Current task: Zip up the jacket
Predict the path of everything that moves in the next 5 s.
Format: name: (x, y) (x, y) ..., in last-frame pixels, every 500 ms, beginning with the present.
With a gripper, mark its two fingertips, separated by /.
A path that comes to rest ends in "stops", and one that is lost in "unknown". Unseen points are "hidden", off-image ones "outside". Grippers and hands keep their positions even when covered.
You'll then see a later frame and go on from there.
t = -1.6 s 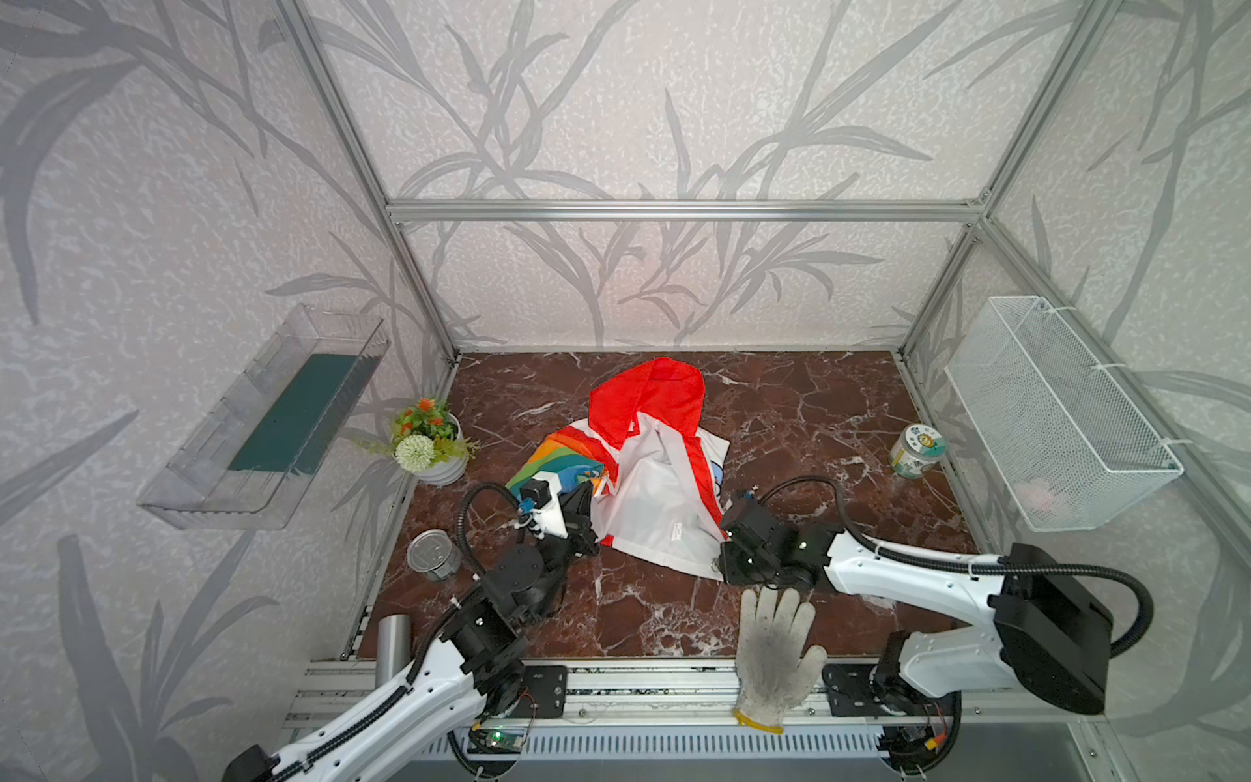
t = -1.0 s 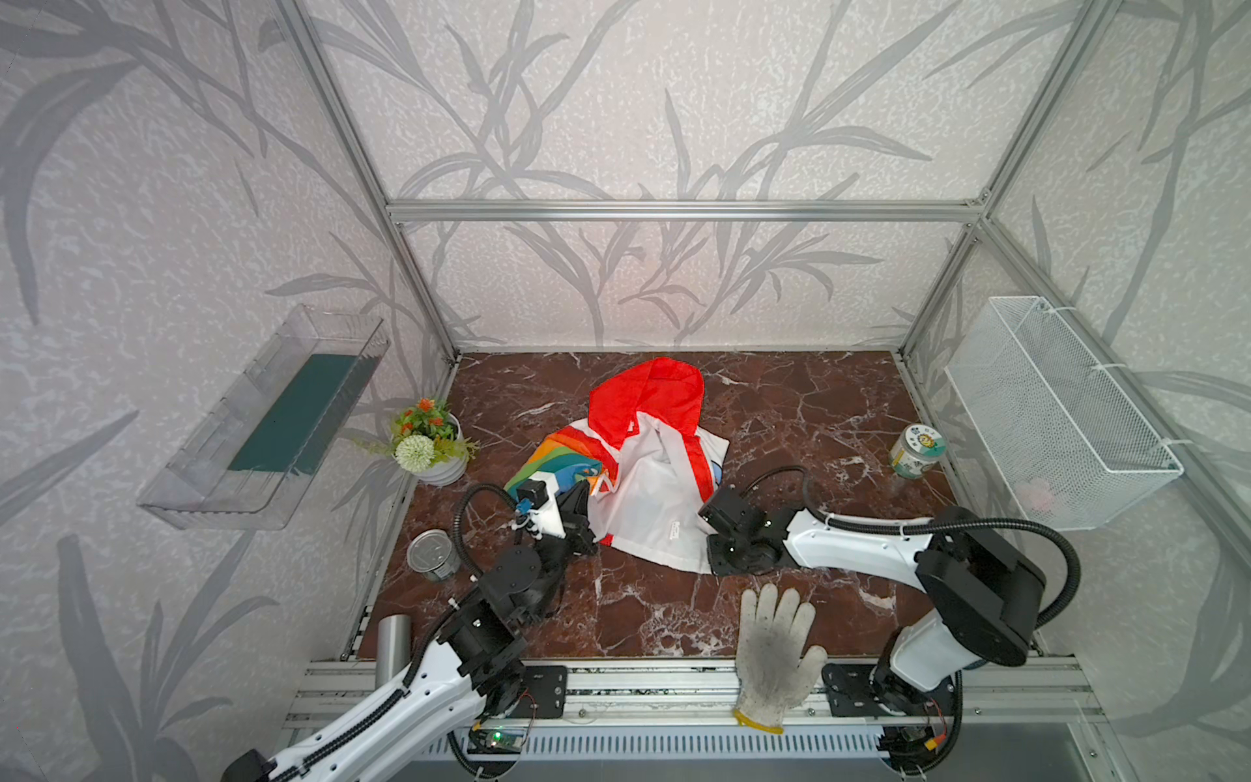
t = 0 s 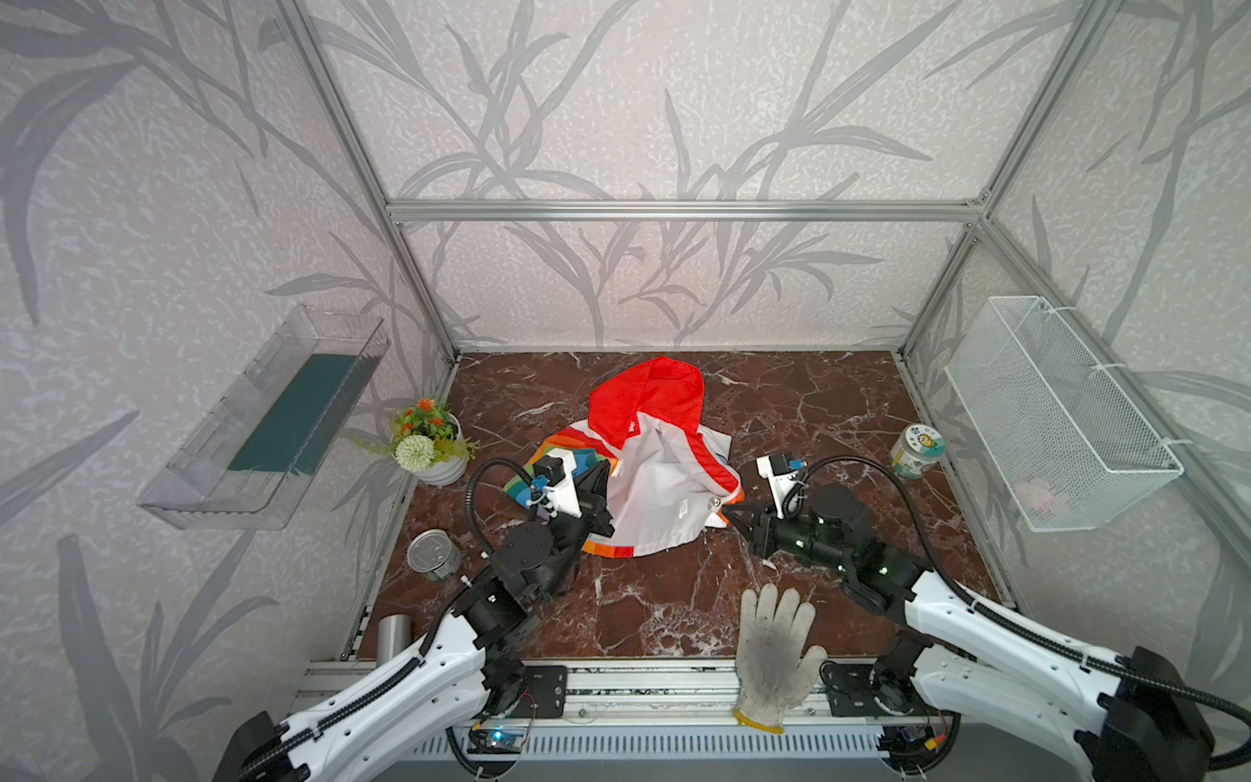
red, white and rainbow jacket: (641, 461) (656, 472) (665, 474) (670, 470) (678, 481) stops
robot's left gripper: (608, 462)/(608, 462) (617, 418)/(617, 418) (632, 397)/(632, 397) (649, 373)/(649, 373) (671, 378)/(671, 378) (676, 379)/(676, 379) (681, 382)/(681, 382) stops
robot's right gripper: (723, 509)/(724, 509) (686, 425)/(687, 424) (694, 434)/(695, 433) (695, 410)/(696, 409) stops

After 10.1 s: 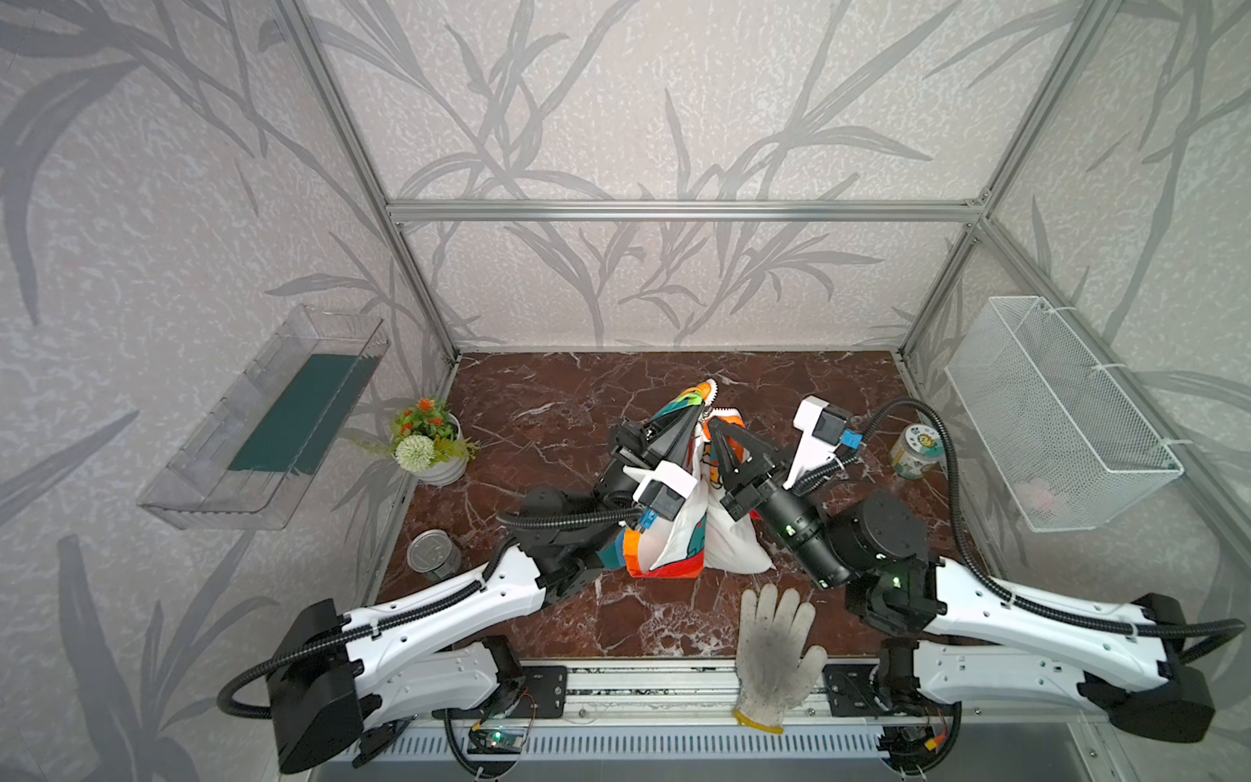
red, white and rainbow jacket: (682, 489) (682, 492) (684, 493) (688, 495) (689, 471) (698, 408) (704, 414) (703, 434) (702, 442) stops
robot's left gripper: (703, 401)/(703, 401) (701, 404)/(701, 404) (699, 405)/(699, 405) (701, 412)/(701, 412) (688, 369)/(688, 369) (697, 275)/(697, 275) (682, 478)/(682, 478) (660, 508)/(660, 508) (661, 518)/(661, 518) (673, 516)/(673, 516) (661, 530)/(661, 530)
robot's right gripper: (712, 420)/(713, 420) (712, 420)/(713, 420) (714, 417)/(715, 417) (722, 411)/(723, 411) (717, 377)/(718, 377) (732, 289)/(733, 288) (711, 480)/(712, 479) (706, 512)/(707, 512) (710, 531)/(714, 530) (727, 549)/(741, 544) (678, 577)/(694, 556)

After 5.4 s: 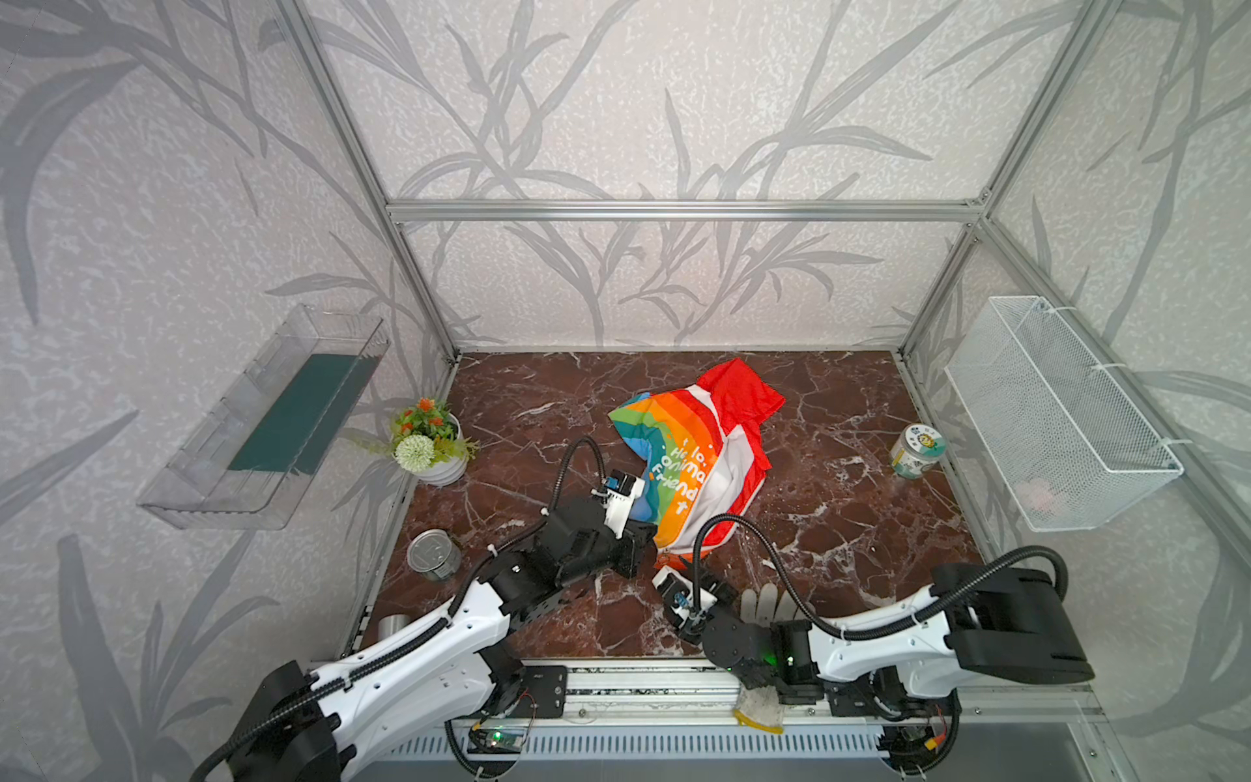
robot's left gripper: (657, 530)/(657, 530) (656, 530)/(656, 530) (655, 532)/(655, 532) (633, 525)/(633, 525) stops
robot's right gripper: (660, 582)/(680, 559) (660, 573)/(682, 553) (654, 565)/(675, 548) (658, 565)/(682, 543) (652, 588)/(665, 560) (628, 577)/(638, 551) (629, 572)/(638, 550) (632, 562)/(637, 548) (641, 556)/(646, 545) (636, 565)/(642, 552) (634, 570)/(641, 554)

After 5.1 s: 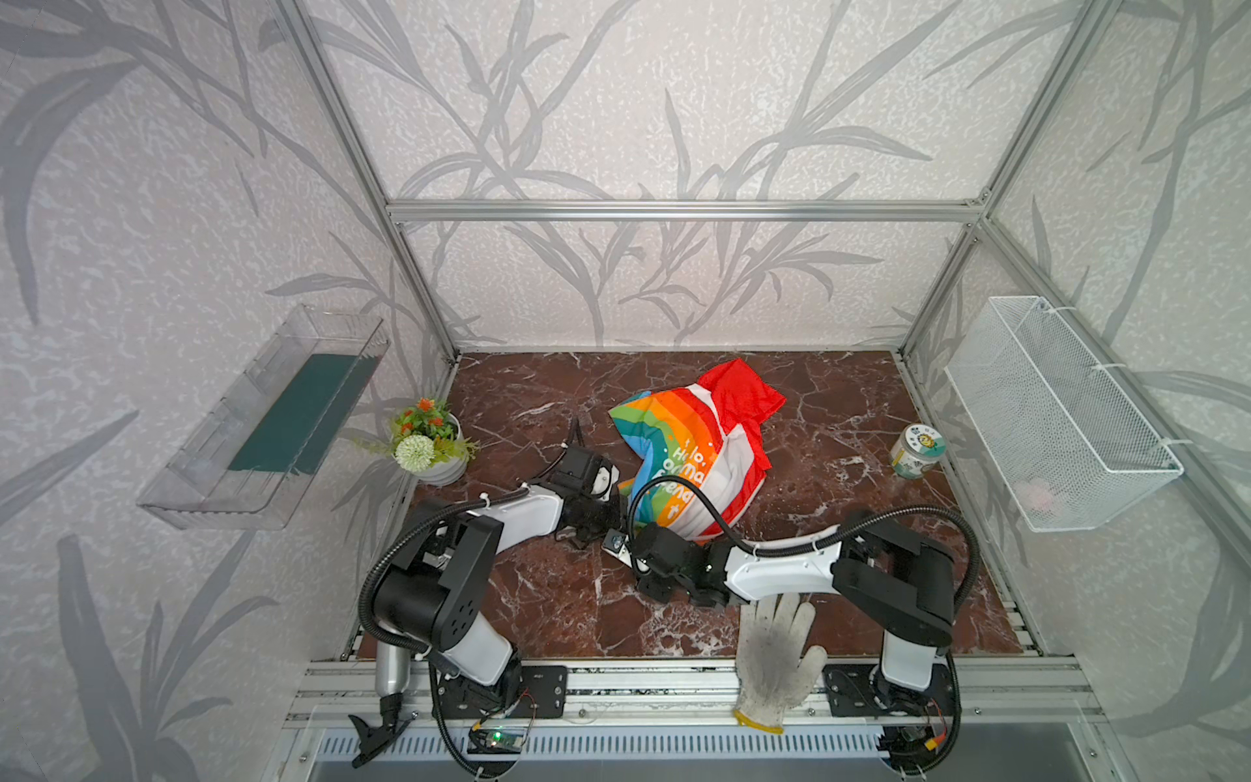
robot's right gripper: (634, 569)/(641, 554) (637, 559)/(639, 553) (658, 549)/(660, 546) (657, 544)/(661, 539) (645, 548)/(653, 539) (639, 542)/(648, 533) (647, 546)/(655, 538) (645, 547)/(650, 541) (638, 567)/(647, 552) (642, 580)/(643, 558) (638, 555)/(635, 533)

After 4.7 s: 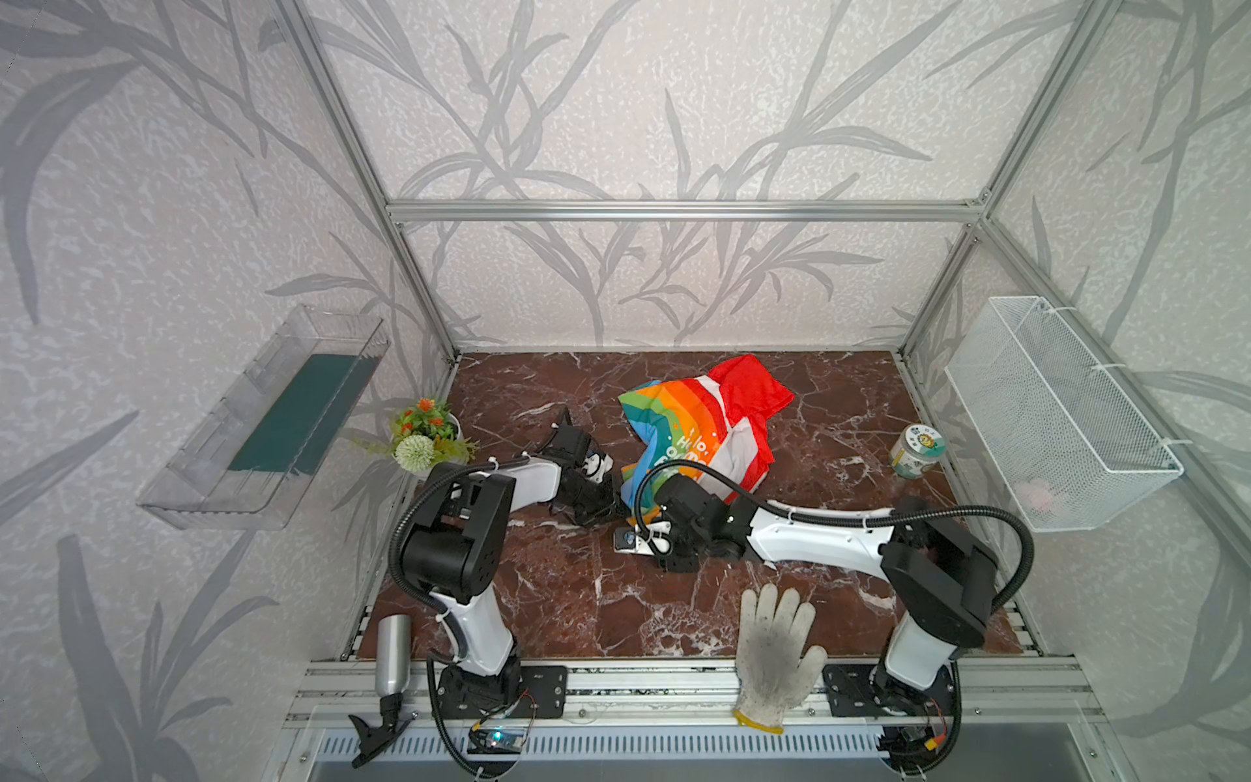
robot's left gripper: (631, 514)/(631, 514) (632, 512)/(632, 512) (631, 512)/(631, 512) (630, 512)/(630, 512) (630, 512)/(630, 512) (629, 513)/(629, 513) (626, 517)/(626, 517) (621, 521)/(621, 521) (621, 520)/(621, 520) (645, 515)/(645, 515) (673, 508)/(673, 508)
robot's right gripper: (648, 563)/(647, 541) (638, 560)/(634, 540) (639, 554)/(634, 535) (641, 545)/(638, 531) (641, 538)/(641, 534) (637, 533)/(637, 532) (643, 521)/(643, 520) (658, 507)/(658, 506) (635, 532)/(653, 513) (666, 570)/(696, 546) (688, 585)/(717, 554)

